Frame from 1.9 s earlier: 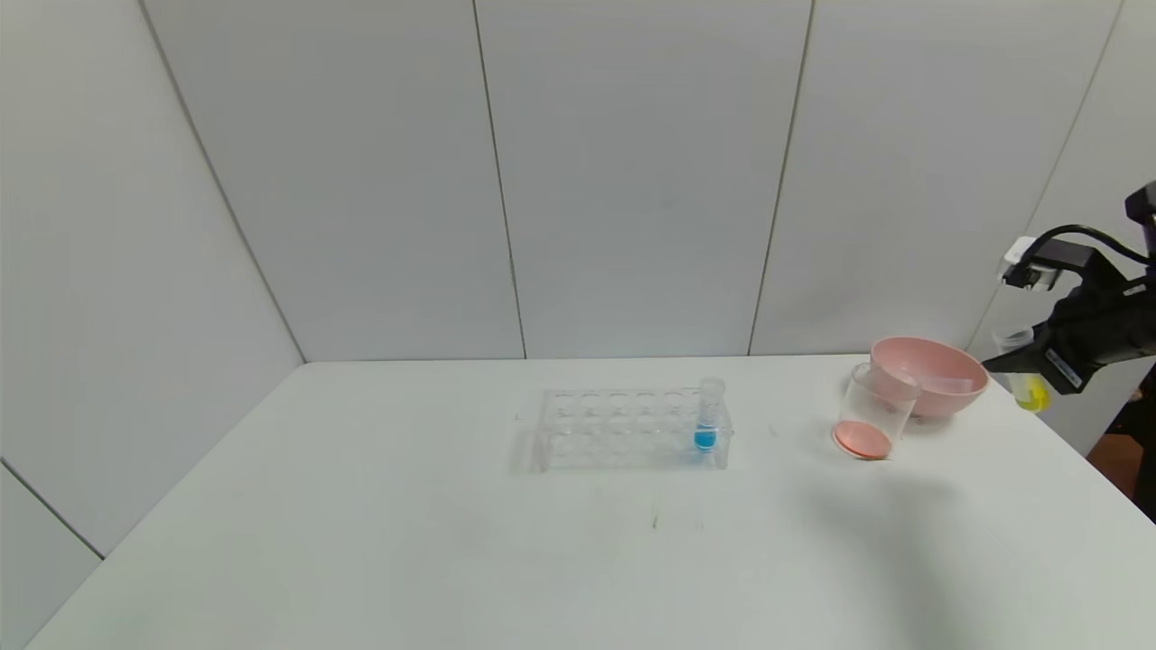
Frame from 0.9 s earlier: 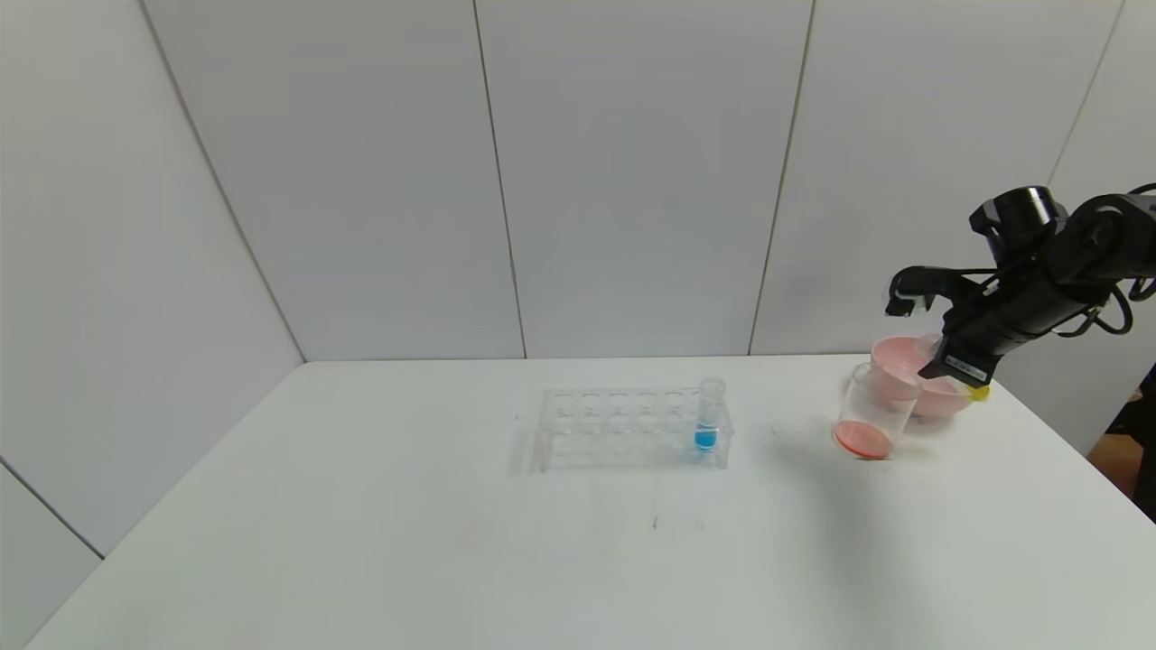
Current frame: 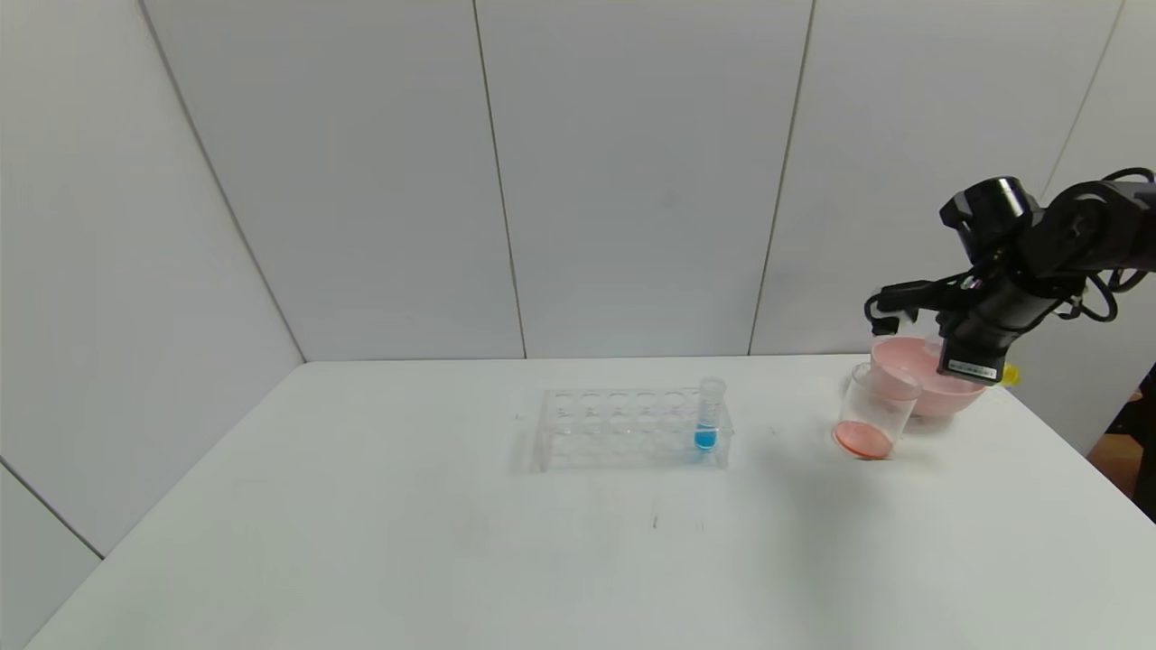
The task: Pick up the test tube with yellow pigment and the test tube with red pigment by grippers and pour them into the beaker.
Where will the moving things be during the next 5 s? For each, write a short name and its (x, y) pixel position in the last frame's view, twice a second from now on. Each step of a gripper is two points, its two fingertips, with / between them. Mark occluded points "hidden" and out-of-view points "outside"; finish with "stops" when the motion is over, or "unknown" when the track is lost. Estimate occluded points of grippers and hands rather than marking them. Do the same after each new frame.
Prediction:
test tube with yellow pigment: (970, 359) (976, 361) (977, 358) (976, 356) (972, 354) (966, 349) (969, 347) (963, 347) (958, 347) (984, 350) (966, 307)
robot's right gripper: (945, 369)/(948, 350) (951, 371)/(953, 351) (948, 368)/(948, 347) (945, 369)/(944, 349) (947, 367)/(943, 346) (940, 366)/(935, 345) (947, 360)/(940, 340) (940, 358)/(935, 337) (923, 356)/(926, 336) (951, 348)/(962, 332) (937, 289)/(957, 280)

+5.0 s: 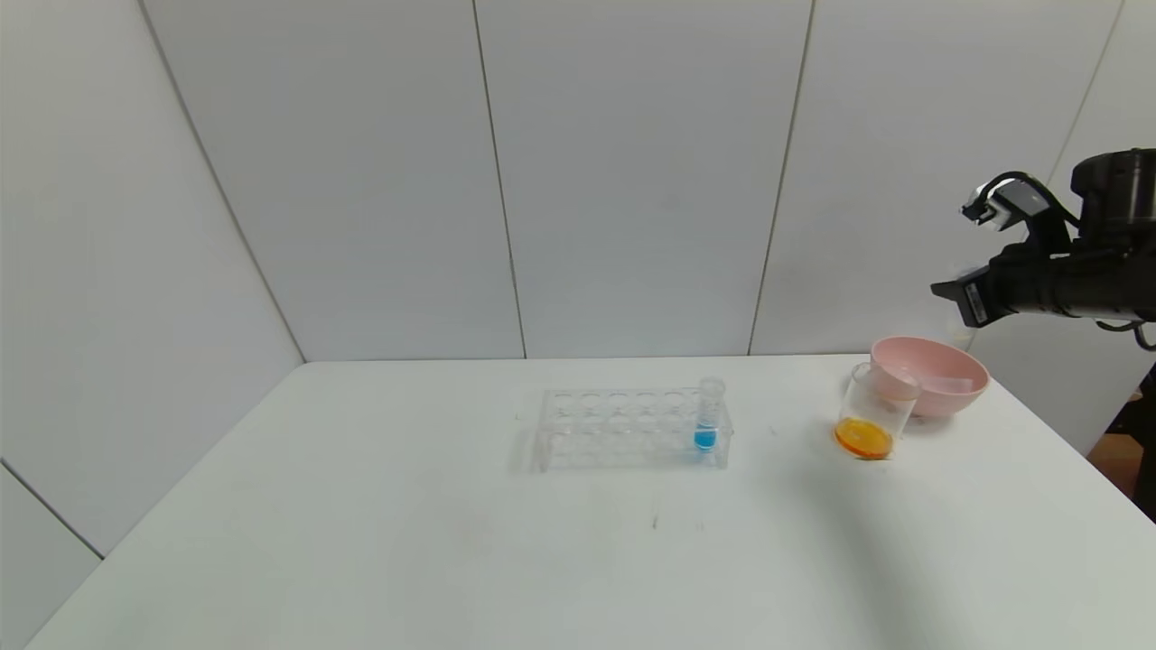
test tube with yellow pigment: (966, 307) (948, 298) (943, 312) (940, 327) (936, 341) (922, 349) (907, 366) stops
robot's right gripper: (937, 289)/(957, 280) (924, 279)/(945, 278) (935, 303)/(955, 304) (929, 317)/(948, 318) (926, 322)/(949, 323) (917, 318)/(969, 321) (922, 330)/(989, 334) (941, 346)/(1021, 349) (1005, 352)/(1105, 346) outside outside

